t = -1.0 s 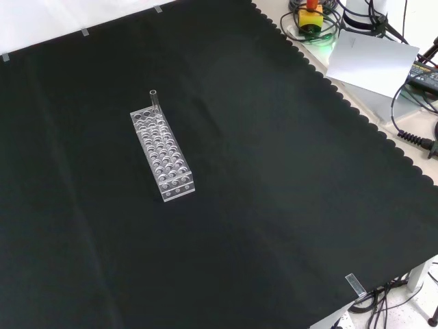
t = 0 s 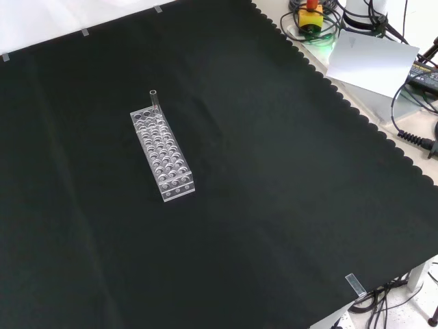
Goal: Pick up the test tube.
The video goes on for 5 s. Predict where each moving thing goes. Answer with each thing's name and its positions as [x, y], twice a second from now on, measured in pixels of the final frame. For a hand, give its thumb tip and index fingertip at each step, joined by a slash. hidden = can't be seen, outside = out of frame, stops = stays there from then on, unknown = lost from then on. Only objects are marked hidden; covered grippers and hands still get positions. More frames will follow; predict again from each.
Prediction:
white and black robot hand: outside outside [220, 17]/[164, 12] [205, 47]/[146, 41] [195, 68]/[137, 63] [192, 81]/[136, 79] [190, 93]/[136, 93] [184, 100]/[134, 101] [178, 103]/[132, 103] [173, 104]/[136, 102] [169, 106]/[142, 102]

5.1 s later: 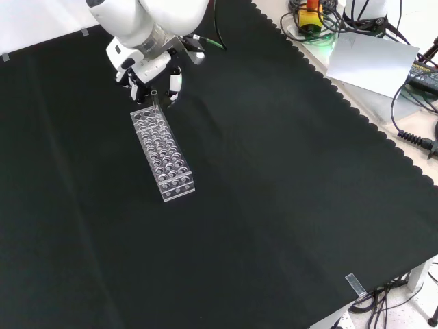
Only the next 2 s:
clear glass test tube: [157, 108] [158, 106] [154, 99] [147, 83] [143, 65]
white and black robot hand: [168, 107]/[144, 101] [168, 104]/[150, 95] [162, 97]/[147, 87] [154, 81]/[141, 72] [150, 61]/[137, 52]

